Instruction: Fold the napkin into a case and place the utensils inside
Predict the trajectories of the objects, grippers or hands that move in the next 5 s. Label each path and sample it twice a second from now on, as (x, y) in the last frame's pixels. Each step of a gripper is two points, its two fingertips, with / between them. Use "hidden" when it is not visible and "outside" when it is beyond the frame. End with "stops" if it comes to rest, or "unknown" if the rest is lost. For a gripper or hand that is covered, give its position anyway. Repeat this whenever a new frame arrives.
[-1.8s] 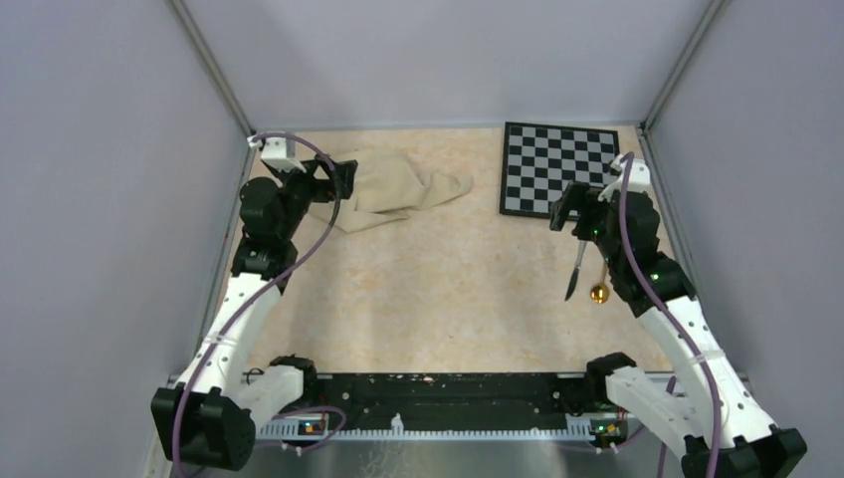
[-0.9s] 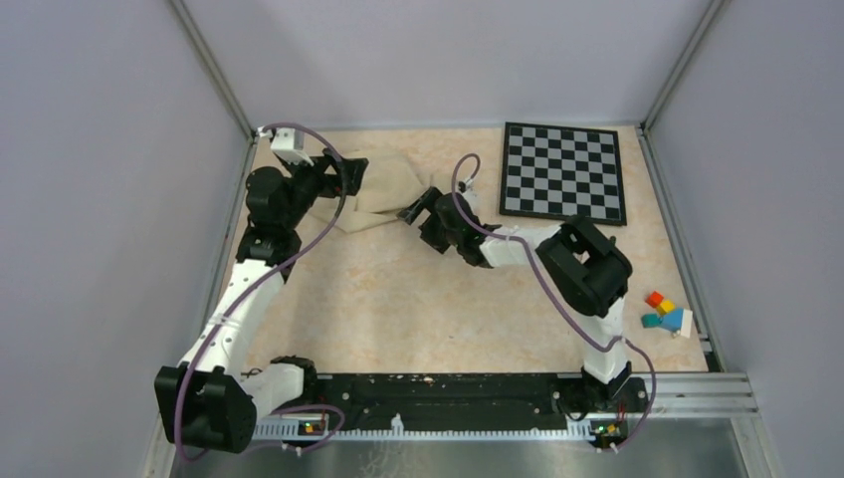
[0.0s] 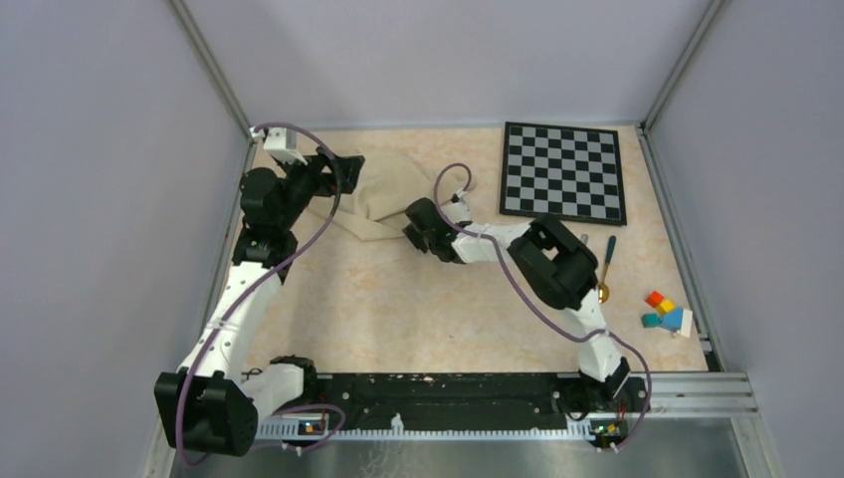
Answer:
beige cloth napkin: (388, 193) (412, 226) (436, 259) (435, 268) (431, 272) (429, 276) (429, 277) (430, 276) (410, 257) (389, 243) (397, 264)
robot's left gripper: (330, 156)/(361, 156) (363, 198)/(396, 195) (359, 301)/(388, 292) (372, 287)/(401, 266) (376, 297)/(395, 282) (361, 307)/(378, 291) (356, 315)/(376, 297) (355, 321)/(364, 313) (353, 234)/(353, 234) (214, 176)/(214, 176) (309, 163)/(309, 163)
robot's right gripper: (406, 230)/(406, 230) (483, 285)/(483, 285) (503, 289)/(503, 290) (505, 292)/(506, 292) (508, 293)/(508, 293) (508, 295)/(509, 295) (505, 295)/(505, 295) (505, 293)/(505, 293) (505, 244)/(506, 244) (547, 162)/(547, 162) (471, 131)/(471, 131)

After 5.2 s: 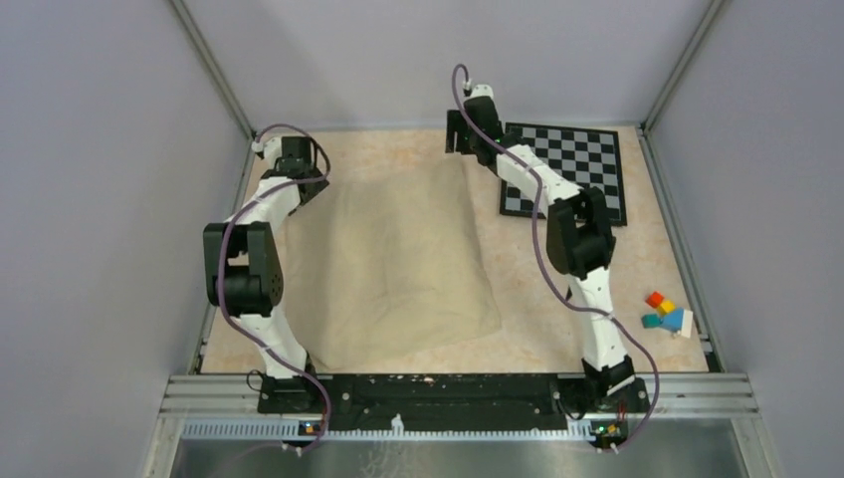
beige cloth napkin: (385, 268) (379, 264) (378, 263) (399, 236) (410, 224) stops
robot's left gripper: (293, 204)/(316, 186) (311, 201)/(340, 183) (346, 247)/(369, 226) (387, 208)/(409, 192) (331, 257)/(359, 237) (327, 305)/(349, 277) (337, 216)/(362, 194) (318, 284)/(347, 262) (309, 284)/(337, 260) (303, 280)/(334, 259) (296, 288)/(327, 265)
robot's right gripper: (447, 142)/(470, 141) (431, 201)/(457, 196) (431, 231)/(454, 232) (460, 223)/(481, 231) (466, 221)/(489, 224) (475, 234)/(498, 233) (487, 236)/(511, 236) (485, 251)/(509, 255) (508, 271)/(524, 280) (497, 279)/(512, 288) (500, 282)/(505, 285)

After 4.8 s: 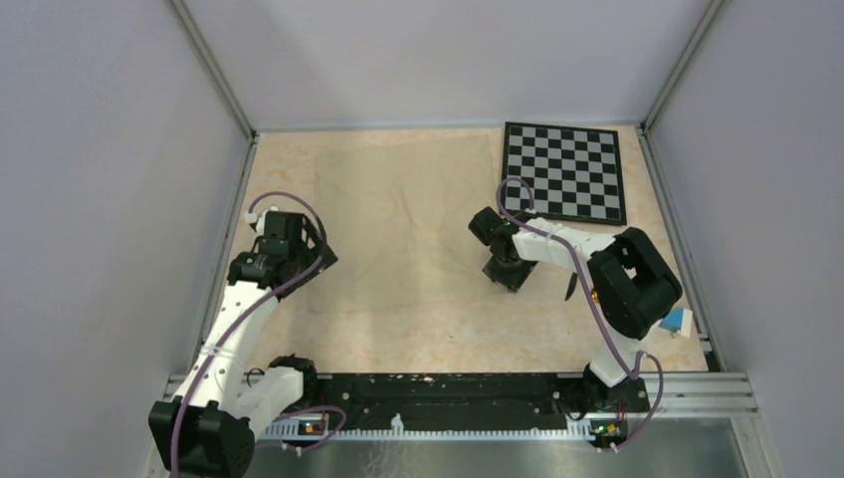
beige cloth napkin: (409, 224) (409, 224) (409, 224) (409, 224) (403, 217) (367, 239) (385, 254) (397, 260) (394, 251) (394, 254) (394, 259)
robot's left gripper: (298, 282)/(329, 259) (304, 295)/(327, 277) (307, 316)/(322, 304) (311, 308)/(320, 300) (300, 280)/(300, 280) (169, 229)/(169, 229) (252, 156)/(252, 156) (296, 162)/(296, 162) (304, 176)/(304, 176) (303, 259)/(303, 259) (291, 273)/(291, 273)
robot's right gripper: (498, 281)/(511, 289) (501, 282)/(502, 283) (496, 280)/(497, 280) (493, 277)/(494, 278) (498, 274)/(499, 275) (518, 202)/(518, 202) (490, 163)/(491, 163) (465, 161)/(466, 161) (462, 172)/(462, 173) (481, 232)/(482, 232) (477, 254)/(478, 254)

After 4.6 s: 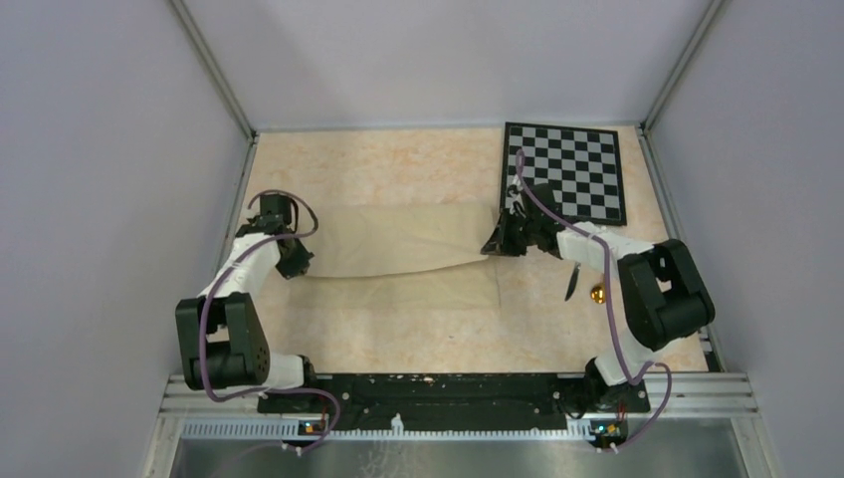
robot's left gripper: (303, 271)/(303, 271) (289, 272)/(289, 272) (296, 296)/(296, 296) (287, 283)/(287, 283) (293, 294)/(293, 294) (286, 285)/(286, 285) (291, 293)/(291, 293) (290, 295)/(290, 295) (290, 299)/(290, 299) (285, 305)/(292, 299) (296, 290)/(306, 279)
robot's right gripper: (483, 251)/(483, 251) (473, 259)/(474, 259) (479, 282)/(480, 282) (474, 277)/(475, 277) (477, 294)/(477, 294) (473, 292)/(473, 292) (475, 303)/(476, 303) stops

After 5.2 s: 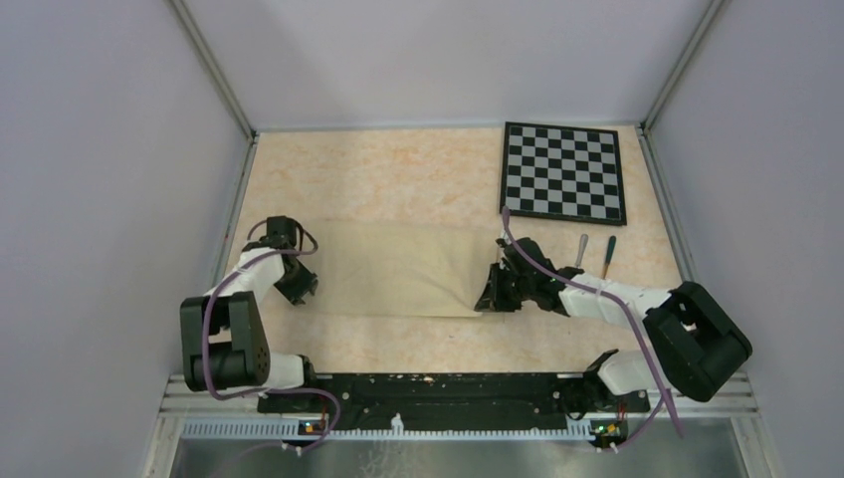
beige cloth napkin: (393, 269) (394, 272) (394, 274) (394, 275) (396, 276) (397, 277) (399, 278) (400, 278) (401, 279) (406, 280) (408, 281)
robot's left gripper: (303, 300)/(311, 293) (302, 301)/(308, 294) (298, 302)/(308, 292) (305, 280)/(320, 267) (307, 274)/(326, 260) (305, 274)/(324, 261) (302, 276)/(321, 262) (304, 284)/(323, 269) (304, 284)/(323, 269) (304, 283)/(323, 269) (296, 287)/(316, 272)
robot's right gripper: (476, 307)/(478, 308) (479, 309)/(481, 310) (485, 319)/(503, 322) (483, 314)/(495, 316) (483, 314)/(492, 317) (489, 312)/(490, 312) (497, 318)/(497, 318) (494, 316)/(497, 317) (494, 319)/(494, 320) (503, 322)/(503, 323) (507, 322)/(507, 322)

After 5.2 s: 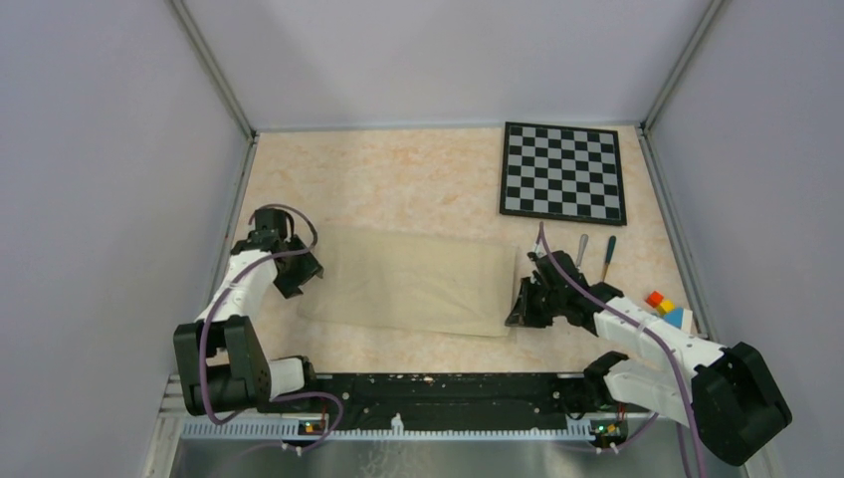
robot's left gripper: (302, 291)/(319, 276) (302, 292)/(321, 277) (308, 312)/(327, 290) (304, 316)/(322, 292) (306, 317)/(323, 293) (305, 317)/(323, 293) (297, 289)/(318, 266) (312, 275)/(335, 257) (310, 264)/(334, 247) (320, 259)/(344, 242) (348, 242)/(364, 221)
robot's right gripper: (508, 322)/(508, 322) (510, 322)/(510, 322) (512, 321)/(512, 321) (511, 321)/(512, 321) (512, 321)/(512, 321) (515, 321)/(515, 321) (523, 328)/(529, 330) (514, 326)/(531, 329) (520, 329)/(522, 329) (519, 327)/(538, 329) (484, 245)/(502, 253)

